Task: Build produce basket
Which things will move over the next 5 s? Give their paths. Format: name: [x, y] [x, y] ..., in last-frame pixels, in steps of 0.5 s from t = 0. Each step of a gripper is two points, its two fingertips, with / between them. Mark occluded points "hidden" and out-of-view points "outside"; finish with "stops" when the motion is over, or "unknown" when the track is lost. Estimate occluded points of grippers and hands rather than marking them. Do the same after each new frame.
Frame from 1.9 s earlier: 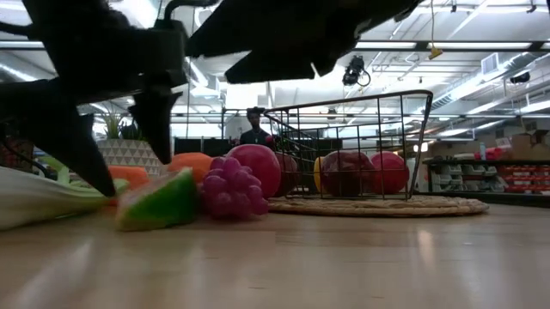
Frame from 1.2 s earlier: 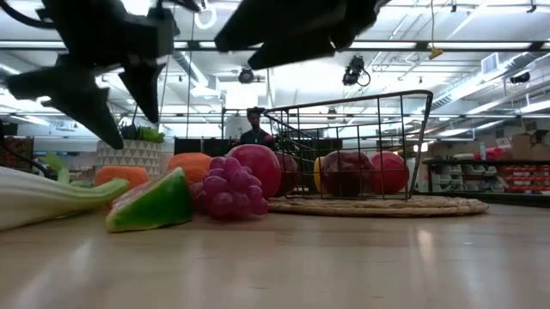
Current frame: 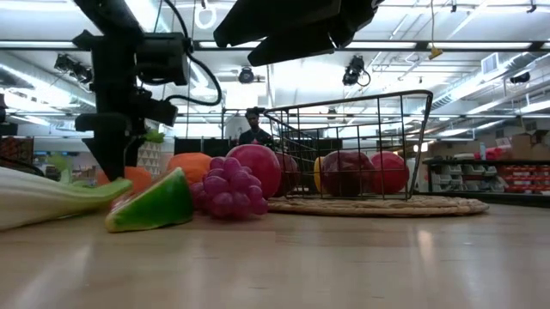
orange: [125, 187] [126, 187] [171, 103] [202, 24] hidden [192, 0] [191, 0] [197, 0] [200, 0] [217, 0] [263, 16]
robot's left gripper: [131, 182]/[119, 189] [133, 182]/[118, 187] [170, 124]/[161, 120] [215, 32]/outside outside outside outside outside outside outside [196, 1]/outside
robot's right gripper: [219, 42]/[251, 63] [219, 42]/[251, 63] [227, 40]/[256, 57] outside outside outside outside outside outside outside [269, 52]/[251, 4]

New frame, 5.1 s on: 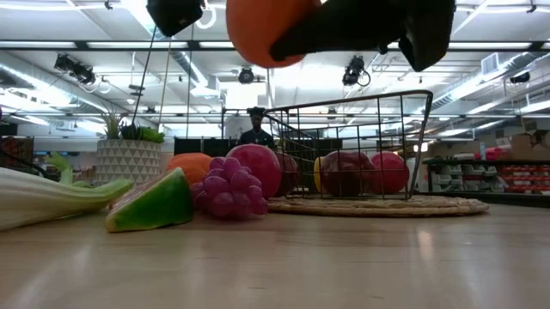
robot's left gripper: [193, 5]/outside [191, 10]/outside [173, 30]/outside [167, 35]/outside outside outside outside outside outside [170, 5]/outside [171, 5]/outside
robot's right gripper: [272, 53]/[252, 2] outside outside outside outside outside outside outside outside outside [319, 47]/[338, 64]

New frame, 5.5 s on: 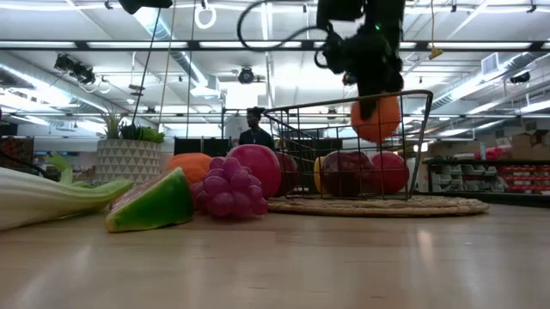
orange: [376, 118] [378, 140] [388, 167] [366, 173] stops
dark red apple: [347, 174] [345, 174] [341, 174] [326, 173] stops
robot's left gripper: [171, 5]/outside [170, 6]/outside [167, 5]/outside [164, 10]/outside [156, 58]/[140, 22] [167, 83]/[158, 65] [168, 114]/[163, 112] [179, 131]/[162, 139] [188, 143]/[163, 154] [184, 171]/[157, 179] [187, 190]/[161, 197]
robot's right gripper: [363, 119]/[373, 126] [368, 145]/[373, 145] [367, 144]/[376, 147] [373, 108]/[385, 123] [356, 53]/[358, 64] outside outside outside/[348, 7] outside/[354, 5] stops

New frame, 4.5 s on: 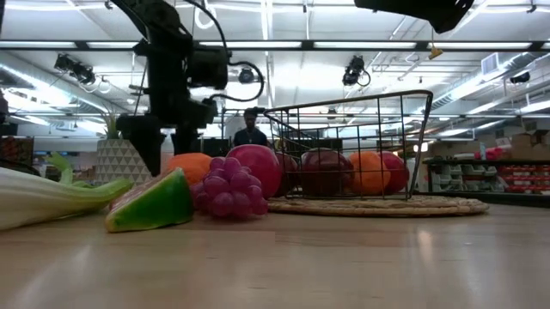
green pear: hidden hidden hidden [189, 168] [195, 124] [194, 56] hidden hidden hidden hidden [214, 5]
robot's left gripper: [184, 171]/[157, 179] [187, 190]/[161, 197] [181, 192]/[165, 196] [177, 189]/[163, 192] [185, 141]/[175, 143] [194, 75]/[185, 61] [189, 12]/outside outside outside outside [224, 21]/[209, 31]
robot's right gripper: outside/[354, 5] outside/[354, 3] outside/[354, 3] outside/[354, 5] outside/[354, 5] outside/[352, 1] outside outside outside outside outside/[341, 2]

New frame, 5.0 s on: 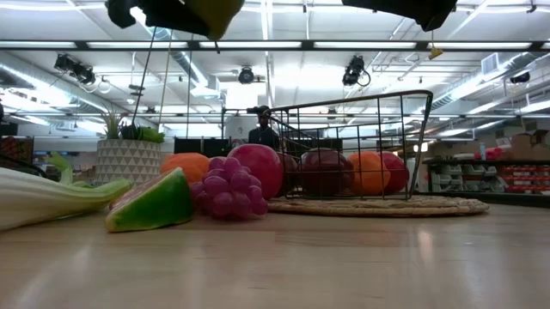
green pear: [214, 5] [205, 7] [202, 36] [178, 63] [203, 37] [228, 16] [253, 13] [275, 13] [290, 24] [290, 18] [287, 10]
robot's left gripper: [224, 21]/[209, 31] [215, 7]/[201, 31] [221, 23]/[202, 48] [213, 39]/[193, 62] [205, 38]/[186, 64] outside/[238, 30] [267, 18]/[276, 17] [278, 48]/[286, 33] [289, 51]/[292, 40] [289, 46]/[289, 42] [291, 34]/[290, 35]
robot's right gripper: outside/[341, 2] outside/[340, 2] outside/[341, 2] outside/[340, 2] outside/[339, 2] outside/[340, 2] outside outside outside outside/[328, 6] outside/[311, 5]

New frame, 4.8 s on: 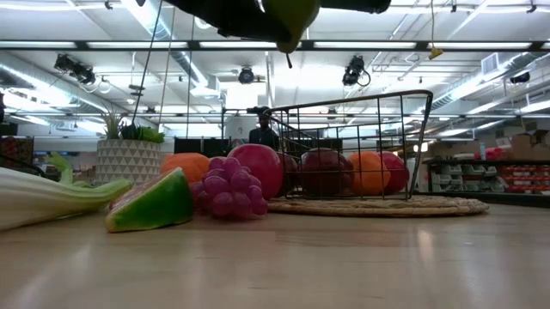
orange: [366, 173] [366, 173] [366, 173] [366, 173] [369, 173] [378, 173] [384, 173] stops
green pear: [291, 12] [280, 6] [282, 8] [311, 58] [331, 111] [345, 155] [362, 168] stops
robot's left gripper: [290, 38]/[290, 37] [292, 33]/[291, 34] [290, 37]/[291, 37] [299, 86]/[302, 87] [304, 104]/[306, 106] [299, 108]/[300, 111] [257, 67]/[255, 59] [227, 42]/[221, 36] [217, 96]/[216, 98] [216, 128]/[217, 129] [231, 138]/[230, 141]
robot's right gripper: outside/[319, 7] outside outside/[295, 4] [306, 52]/[323, 53] [340, 100]/[353, 103] [356, 101]/[364, 106] [364, 54]/[369, 82] [294, 6]/[303, 41] outside outside [296, 2]/[312, 9]

